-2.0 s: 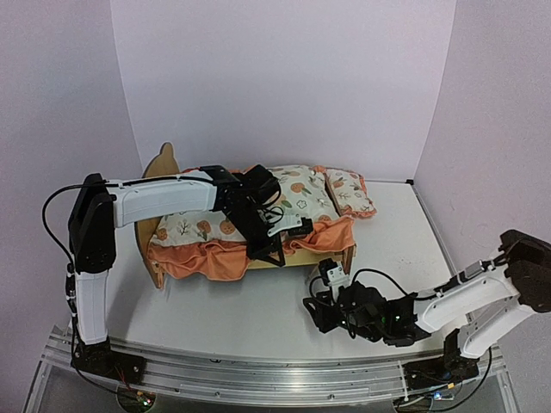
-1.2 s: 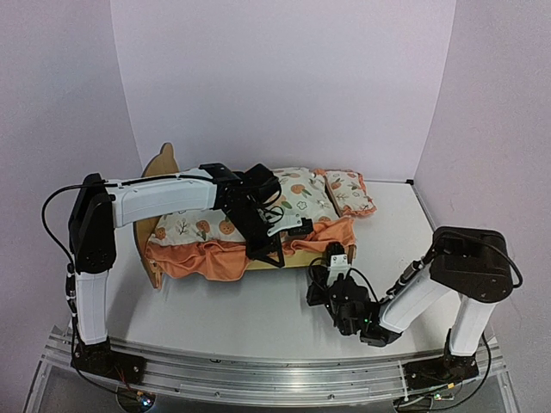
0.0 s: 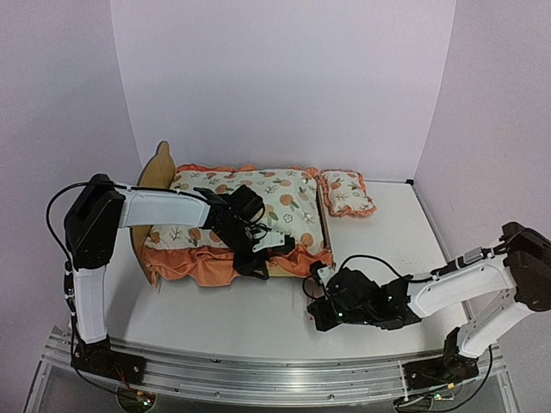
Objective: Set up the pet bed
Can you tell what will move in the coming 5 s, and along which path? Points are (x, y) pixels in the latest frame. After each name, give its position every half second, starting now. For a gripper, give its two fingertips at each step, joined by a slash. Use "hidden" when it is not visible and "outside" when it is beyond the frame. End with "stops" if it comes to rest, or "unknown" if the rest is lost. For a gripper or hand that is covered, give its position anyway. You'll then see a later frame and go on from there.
robot's left gripper: (267, 263)/(267, 278) (280, 226)/(281, 254) (297, 310)/(301, 333) (315, 313)/(320, 323) (312, 313)/(312, 313) (298, 309)/(298, 309) (290, 313)/(290, 313) (294, 309)/(294, 309) (293, 306)/(293, 306) (295, 289)/(295, 289) (297, 288)/(297, 288)
robot's right gripper: (309, 310)/(309, 309) (315, 311)/(315, 311) (319, 312)/(320, 312) (330, 307)/(330, 307) (327, 314)/(327, 314) (317, 312)/(327, 312) (306, 307)/(317, 309) (303, 312)/(309, 314) (307, 316)/(307, 316) (323, 327)/(324, 327) (329, 294)/(337, 294)

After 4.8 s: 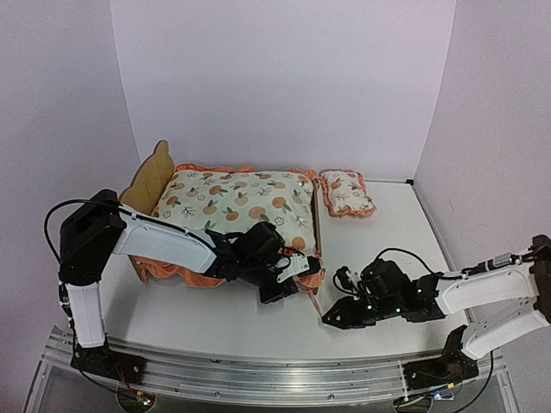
robot's left gripper: (295, 291)/(295, 291) (302, 281)/(302, 281) (308, 273)/(308, 273) (309, 274)/(309, 274) (318, 271)/(318, 271) (323, 270)/(323, 270) (323, 270)/(323, 270) (323, 270)/(323, 270) (323, 270)/(323, 270) (323, 269)/(323, 269) (316, 269)/(317, 275)
robot's right gripper: (324, 319)/(330, 319) (323, 287)/(331, 286) (321, 274)/(321, 274) (315, 279)/(316, 279) (312, 285)/(314, 284) (332, 284)/(342, 283) (337, 276)/(344, 275) (327, 271)/(332, 269) (327, 277)/(332, 274) (325, 274)/(327, 273) (326, 273)/(326, 273)

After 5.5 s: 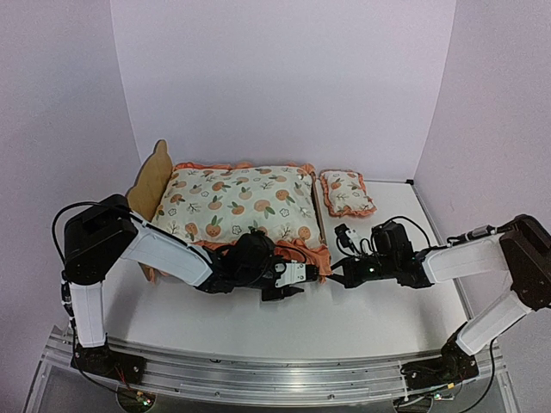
robot's left gripper: (301, 276)/(301, 291) (313, 275)/(314, 289) (317, 276)/(318, 287) (319, 279)/(319, 283) (315, 279)/(315, 279) (286, 287)/(286, 287) (286, 285)/(286, 285) (274, 287)/(272, 304) (237, 258)/(238, 287) (178, 218)/(191, 246) (175, 246)/(181, 271)
robot's right gripper: (325, 273)/(325, 273) (325, 273)/(325, 273) (325, 272)/(325, 272) (325, 272)/(325, 272) (330, 270)/(330, 270) (341, 243)/(341, 243) (347, 242)/(347, 242) (355, 287)/(362, 289) (346, 240)/(362, 245) (301, 235)/(323, 234) (314, 248)/(335, 244)

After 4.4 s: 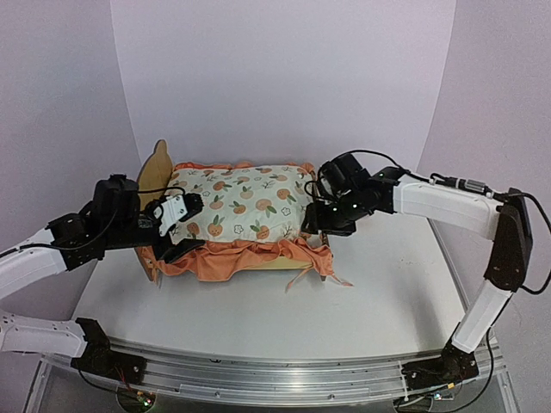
wooden pet bed frame: (226, 219) (231, 219) (236, 219) (244, 220) (263, 224) stops
fruit-print mattress with orange ruffle: (237, 219) (242, 218) (247, 218) (255, 219) (272, 222) (272, 222) (273, 219) (274, 216) stops
robot's left gripper: (193, 214)/(204, 244) (174, 243)/(182, 271) (177, 252)/(179, 263) (189, 241)/(190, 245) (213, 252)/(213, 274) (211, 264)/(211, 265) (211, 234)/(211, 234) (216, 218)/(216, 218) (219, 203)/(219, 203) (220, 198)/(220, 198) (222, 205)/(222, 205)
robot's right gripper: (304, 229)/(324, 230) (313, 239)/(335, 236) (324, 246)/(343, 244) (342, 244)/(360, 243) (366, 242)/(386, 240) (331, 226)/(350, 220) (277, 255)/(290, 243) (209, 284)/(220, 272) (187, 265)/(197, 258) (188, 259)/(194, 256) (226, 244)/(232, 241)

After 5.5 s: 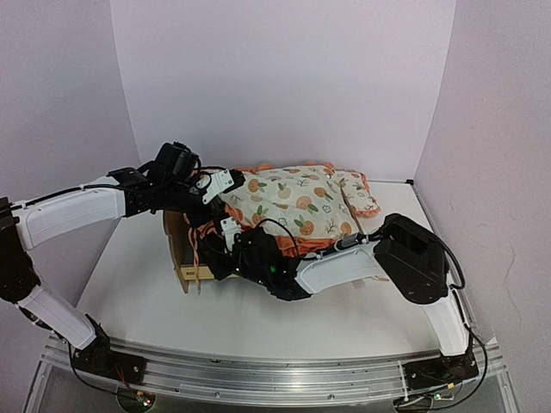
robot's right gripper: (201, 250)/(209, 246) (192, 256)/(199, 253) (196, 261)/(197, 261) (201, 250)/(201, 250) (191, 286)/(191, 286) (199, 280)/(204, 276) (194, 253)/(201, 250) (201, 249)/(207, 247) (195, 251)/(203, 248) (189, 253)/(198, 251) (187, 253)/(193, 252)

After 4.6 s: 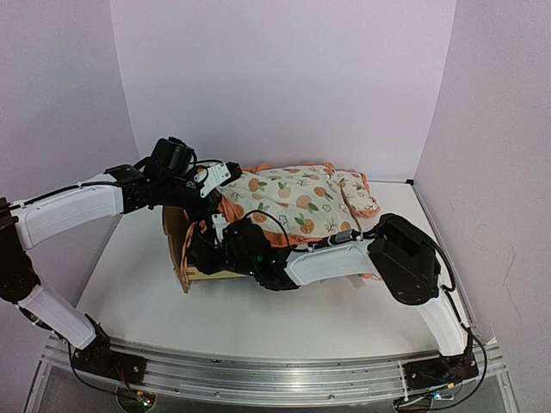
robot's left gripper: (222, 200)/(222, 200) (222, 200)/(222, 200) (222, 202)/(222, 202) (220, 198)/(220, 198) (218, 193)/(218, 193) (218, 190)/(218, 190) (217, 189)/(217, 189) (217, 201)/(217, 201) (216, 194)/(216, 194) (220, 197)/(220, 197) (221, 200)/(221, 200)
robot's right gripper: (186, 253)/(196, 251) (189, 254)/(194, 253) (203, 246)/(203, 246) (209, 239)/(210, 239) (209, 233)/(210, 233) (210, 230)/(210, 230) (210, 229)/(210, 229) (210, 237)/(210, 236) (209, 226)/(209, 226) (208, 237)/(209, 237) (211, 242)/(211, 242)

